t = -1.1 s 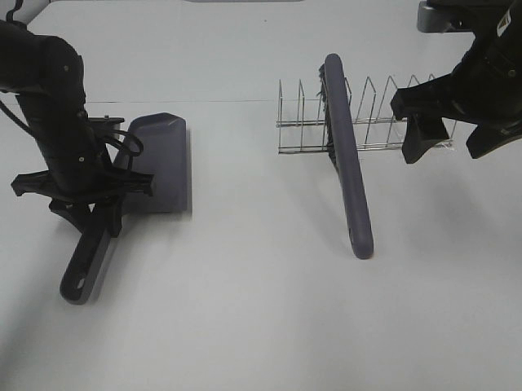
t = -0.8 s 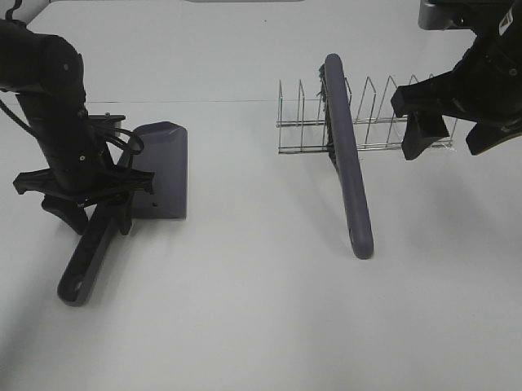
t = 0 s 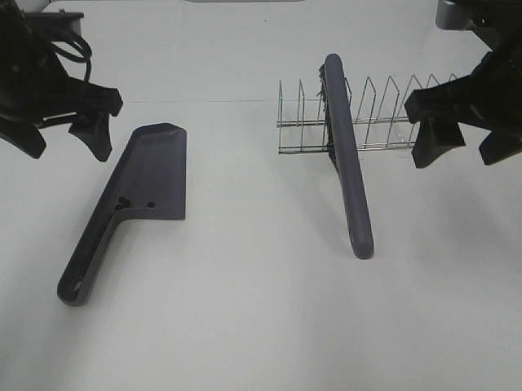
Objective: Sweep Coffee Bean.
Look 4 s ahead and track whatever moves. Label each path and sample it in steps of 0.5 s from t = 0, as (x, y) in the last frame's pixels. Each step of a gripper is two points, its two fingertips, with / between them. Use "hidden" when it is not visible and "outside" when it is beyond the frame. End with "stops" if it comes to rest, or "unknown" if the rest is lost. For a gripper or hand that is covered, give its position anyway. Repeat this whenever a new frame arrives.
left gripper: (38, 158)/(104, 161) (0, 116)/(57, 119) outside outside outside outside outside outside outside
right gripper: (418, 168)/(487, 165) (456, 231)/(520, 228) outside outside outside outside outside outside outside

